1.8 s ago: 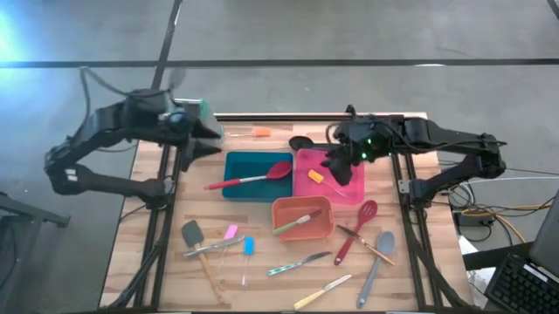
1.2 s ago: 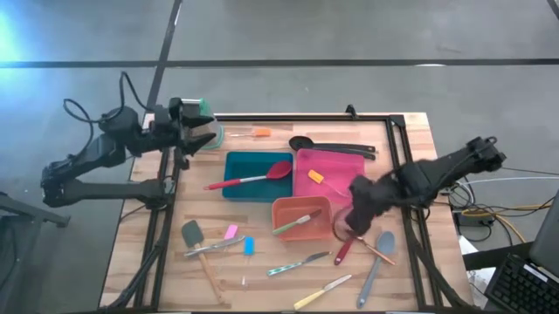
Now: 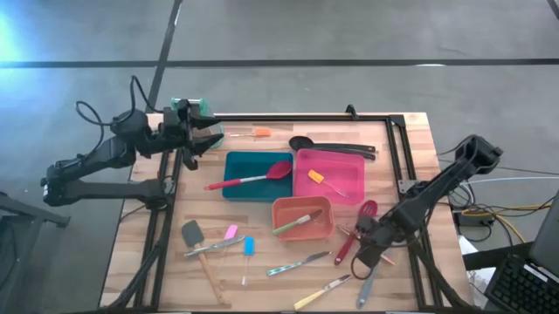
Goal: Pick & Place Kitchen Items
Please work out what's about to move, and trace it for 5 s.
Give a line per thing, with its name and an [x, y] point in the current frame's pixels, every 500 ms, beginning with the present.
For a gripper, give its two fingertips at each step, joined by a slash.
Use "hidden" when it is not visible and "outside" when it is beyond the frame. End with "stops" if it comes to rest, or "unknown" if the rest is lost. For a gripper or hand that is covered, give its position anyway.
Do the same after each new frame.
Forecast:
copper-colored table knife: [366, 245] [366, 245] [366, 245] [366, 245] [365, 244] [364, 246] [361, 240] [351, 218] [335, 194] [325, 175] [315, 157]
robot's left gripper: [222, 119]/[223, 134] [222, 118]/[224, 133] [223, 118]/[225, 133] [224, 119]/[226, 133] [224, 119]/[227, 134] [224, 118]/[227, 133] [224, 118]/[227, 133] [233, 121]/[236, 135] [259, 135]/[259, 149] [279, 145]/[277, 157] [297, 151]/[293, 164]
robot's right gripper: [368, 253]/[372, 248] [370, 254]/[373, 249] [369, 251]/[370, 247] [365, 246]/[367, 240] [365, 249]/[369, 239] [365, 245]/[366, 243] [359, 250]/[360, 249] [348, 220]/[348, 219] [323, 193]/[324, 191] [311, 166]/[311, 165] [303, 151]/[304, 150]

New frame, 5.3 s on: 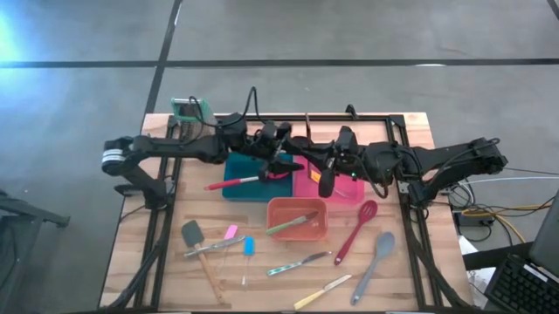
copper-colored table knife: [309, 146] [310, 145] [307, 151] [293, 154] [285, 159] [285, 182] [286, 210] [284, 215] [287, 220] [288, 222] [289, 225]
robot's left gripper: [310, 154]/[304, 167] [316, 163]/[312, 169] [313, 164]/[311, 167] [285, 165]/[284, 167] [262, 167]/[262, 169] [270, 206]/[271, 209] [266, 218]/[268, 220] [268, 224]/[270, 227] [268, 228]/[270, 230] [273, 224]/[280, 233] [291, 194]/[297, 204]
robot's right gripper: [303, 150]/[303, 149] [302, 150]/[303, 148] [306, 149]/[307, 147] [338, 153]/[340, 149] [353, 155]/[356, 151] [379, 150]/[384, 146] stops

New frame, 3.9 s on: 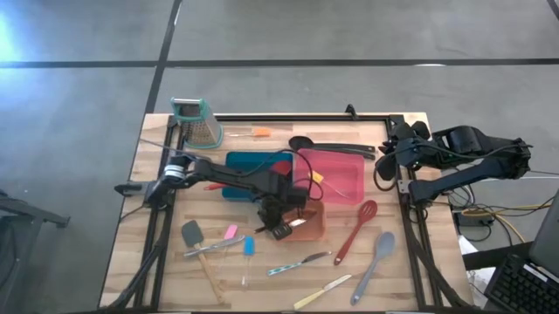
robot's left gripper: [268, 228]/[270, 230] [270, 226]/[276, 235] [288, 204]/[294, 213] [278, 145]/[284, 159] [248, 160]/[258, 178] [220, 161]/[230, 175] [202, 148]/[212, 159] [186, 130]/[197, 140] [204, 122]/[216, 131] [245, 100]/[256, 108] [263, 104]/[273, 112]
robot's right gripper: [380, 148]/[382, 145] [379, 148]/[383, 145] [380, 148]/[383, 146] [379, 152]/[382, 148] [378, 164]/[379, 161] [369, 166]/[369, 165] [364, 183]/[364, 183] [362, 194]/[362, 194] [362, 190]/[362, 190] [363, 188]/[363, 188] [374, 175]/[374, 175]

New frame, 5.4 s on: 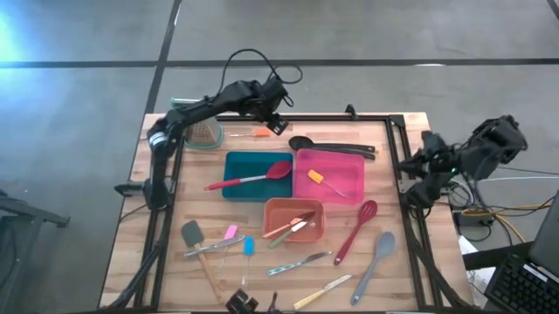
small orange spatula with clear handle: [251, 133] [251, 133] [251, 133] [251, 133] [251, 133] [251, 133] [254, 130] [260, 123] [256, 118] [249, 121] [285, 143]
robot's left gripper: [264, 113]/[274, 120] [262, 117]/[271, 124] [261, 122]/[269, 130] [255, 124]/[262, 132] [257, 123]/[265, 130] [254, 130]/[262, 137] [260, 130]/[261, 130] [267, 115]/[268, 116] [264, 107]/[265, 108] [250, 112]/[251, 113] [294, 137]/[295, 139]
robot's right gripper: [393, 169]/[393, 169] [401, 160]/[401, 160] stops

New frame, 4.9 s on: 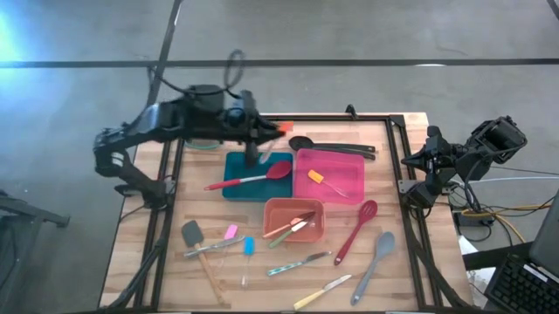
small orange spatula with clear handle: [277, 140] [318, 152] [346, 157] [347, 150] [342, 141] [343, 138] [343, 136] [343, 137] [346, 137] [361, 131] [361, 140]
robot's left gripper: [285, 132]/[285, 134] [330, 143]/[330, 145] [355, 150]/[354, 152] [344, 138]/[344, 140] [340, 130]/[339, 132] [342, 126]/[342, 128] [343, 125]/[342, 127] [343, 127]/[343, 129] [343, 129]/[343, 131] [344, 130]/[342, 138] [319, 119]/[318, 129]
robot's right gripper: [400, 163]/[400, 163] [400, 163]/[400, 163] [400, 163]/[400, 163] [400, 161]/[400, 161] [386, 149]/[386, 149] [380, 155]/[381, 152] [372, 154]/[376, 144] [352, 158]/[358, 148] [338, 159]/[343, 151] [351, 146]/[351, 146] [365, 160]/[365, 160]

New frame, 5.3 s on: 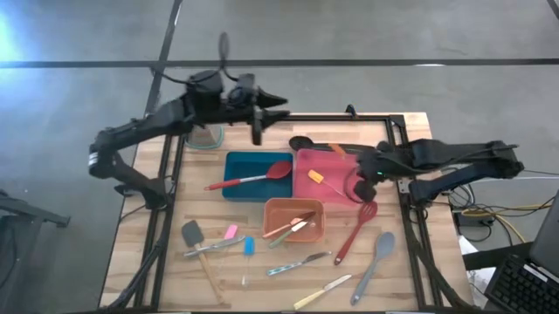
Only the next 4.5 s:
small orange spatula with clear handle: [348, 160] [331, 173] [327, 179] stops
robot's left gripper: [286, 101]/[289, 112] [254, 98]/[258, 109] [254, 99]/[258, 109] [254, 100]/[258, 110] [254, 102]/[258, 112] [252, 98]/[257, 108] [252, 97]/[257, 108] [251, 99]/[256, 111] [250, 102]/[255, 112] [248, 97]/[253, 108]
robot's right gripper: [357, 174]/[357, 174] [346, 184]/[346, 184] [344, 190]/[344, 190] [334, 186]/[336, 182] [353, 159]/[356, 150] [372, 136]/[376, 129] [370, 140]/[374, 134] [357, 140]/[360, 136] [348, 149]/[350, 145] [341, 148]/[343, 143]

